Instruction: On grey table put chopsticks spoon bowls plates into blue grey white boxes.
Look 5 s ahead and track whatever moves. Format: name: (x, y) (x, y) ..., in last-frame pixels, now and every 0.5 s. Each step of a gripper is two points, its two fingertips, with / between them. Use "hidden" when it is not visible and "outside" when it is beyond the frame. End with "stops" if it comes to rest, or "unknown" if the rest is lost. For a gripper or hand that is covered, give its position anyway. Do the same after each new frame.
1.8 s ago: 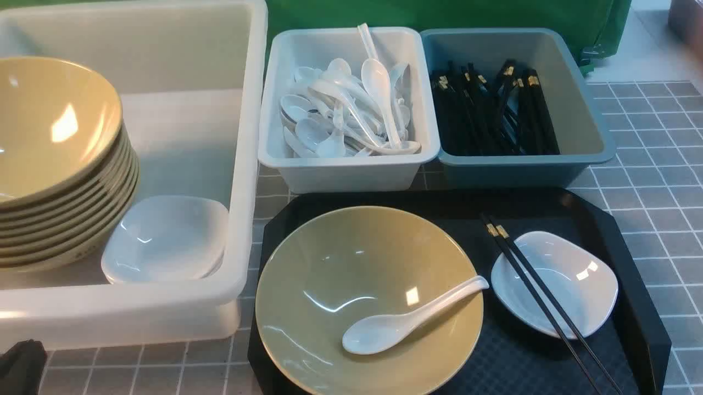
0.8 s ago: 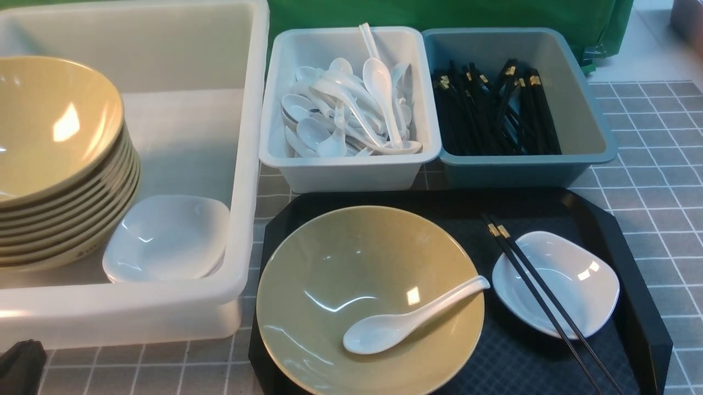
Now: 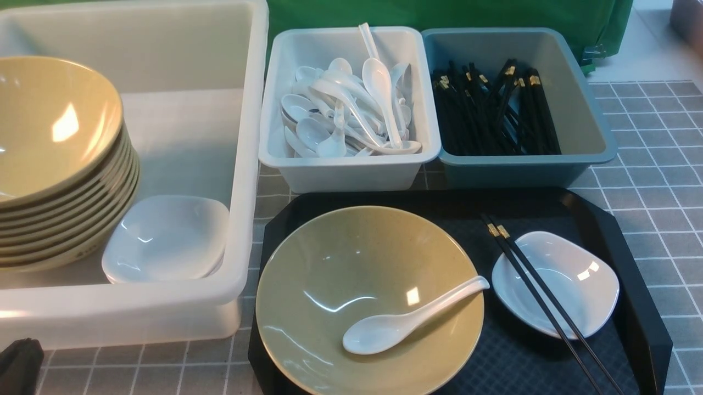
black chopsticks with gold bands: (549, 306) (549, 306) (549, 306) (549, 306) (549, 306) (549, 306) (549, 306) (545, 230) (543, 131) (531, 78) (521, 98)
robot's left gripper: (29, 352)/(29, 352) (55, 344)/(55, 344) (81, 327)/(81, 327) (24, 198)/(24, 198) (124, 234)/(124, 234) (336, 235)/(336, 235) (350, 248)/(350, 248) (356, 242)/(356, 242) (454, 90)/(454, 90) outside (341, 38)/(341, 38)
robot's right gripper: outside outside outside outside (644, 280)/(647, 278) (534, 285)/(566, 264) (518, 298)/(546, 281) (529, 290)/(539, 284) (544, 78)/(557, 75) (512, 25)/(523, 25) (519, 83)/(555, 77)

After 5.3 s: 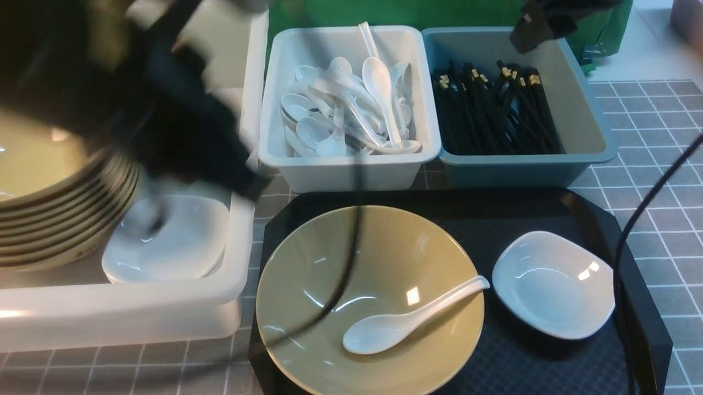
white soup spoon: (411, 320) (411, 320) (413, 321) (417, 324) (406, 213) (386, 74) (371, 72) (356, 105) stops
large tan bowl: (370, 302) (370, 302) (372, 302) (376, 304) (376, 304) (376, 304) (376, 304) (376, 304) (385, 295) (349, 237) (143, 79)
robot's left gripper: (238, 151)/(238, 151) (160, 291)/(160, 291) (198, 308)/(198, 308) (205, 287)/(205, 287) (188, 271)/(188, 271) (200, 104)/(200, 104) (231, 122)/(245, 127) (319, 197)/(349, 226) (340, 213)/(364, 243) (328, 177)/(330, 179) outside
robot's right gripper: (512, 49)/(548, 30) (432, 220)/(437, 175) (410, 326)/(403, 285) (433, 347)/(425, 317) (419, 238)/(418, 222) (380, 49)/(394, 43) (376, 56)/(425, 37) (493, 133)/(522, 111) (553, 227)/(572, 207) (531, 208)/(539, 199) (491, 149)/(493, 147)

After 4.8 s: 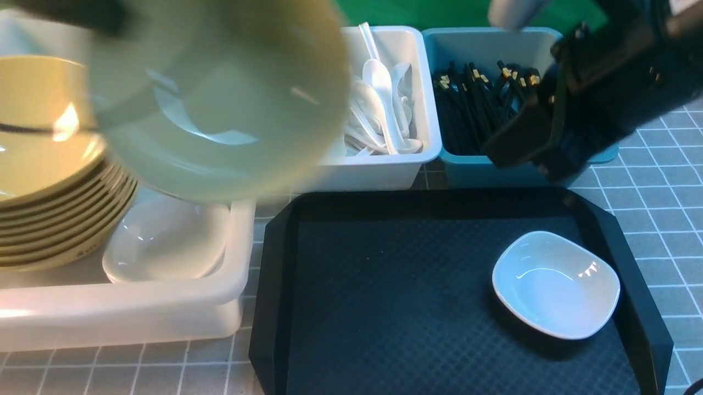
large tan bowl: (220, 83) (27, 72) (27, 125) (25, 124) stops
small white dish: (556, 285) (556, 285) (556, 285) (556, 285) (556, 285) (556, 285) (542, 258) (383, 169) (158, 145) (150, 206) (151, 220)
robot's left gripper: (114, 23)/(116, 23) outside outside outside (352, 142)/(388, 159) (491, 231)/(524, 249) (530, 283)/(539, 289) (383, 41)/(384, 41) (83, 138)/(85, 139) (122, 191)/(127, 191) (86, 168)/(145, 181)
robot's right gripper: (493, 158)/(495, 155) (491, 149)/(493, 147) (495, 157)/(496, 155) (507, 148)/(508, 146) (638, 174)/(641, 172) outside outside outside (582, 216)/(584, 211) (570, 213)/(572, 208) (566, 207)/(569, 201)

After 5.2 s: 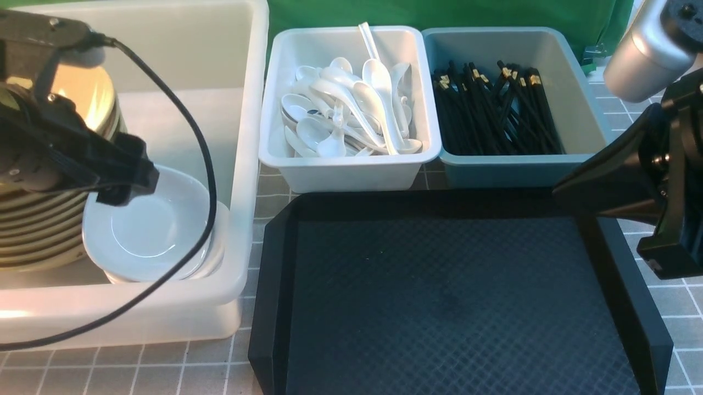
small white dish: (149, 223) (148, 222) (147, 225) (148, 224) (149, 223) (151, 223) (156, 220) (166, 214) (170, 218) (163, 233) (161, 245)
robot's left gripper: (94, 169)/(149, 181) (96, 192)/(97, 192) (127, 191)/(127, 191) (128, 175)/(146, 183) (45, 234)/(82, 238) (88, 231)/(113, 232) (100, 238)/(122, 238) (137, 217)/(140, 217) (138, 233)/(146, 234) (94, 207)/(153, 215) (4, 171)/(10, 172)
robot's right gripper: (564, 202)/(567, 197) (564, 202)/(567, 196) (564, 202)/(568, 196) (563, 197)/(566, 191) (561, 195)/(565, 188) (560, 193)/(565, 186) (560, 194)/(565, 185) (560, 193)/(565, 184) stops

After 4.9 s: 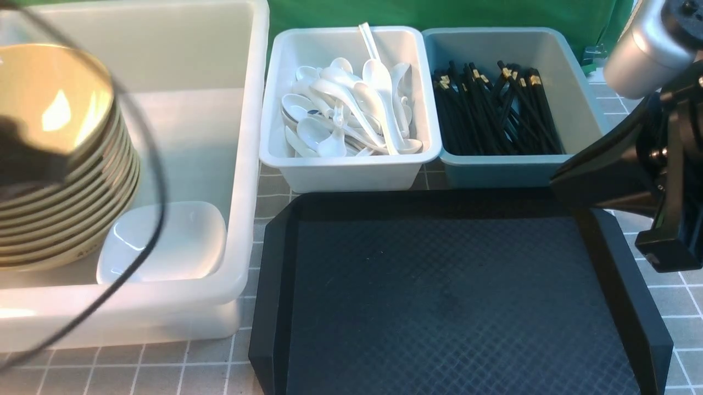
robot's left gripper: (22, 166)/(38, 169) outside outside outside outside outside outside outside (8, 320)/(8, 320) (35, 354)/(36, 354) (35, 354)/(36, 354)
robot's right gripper: (560, 194)/(565, 184) (659, 160)/(668, 149) outside outside outside outside stops

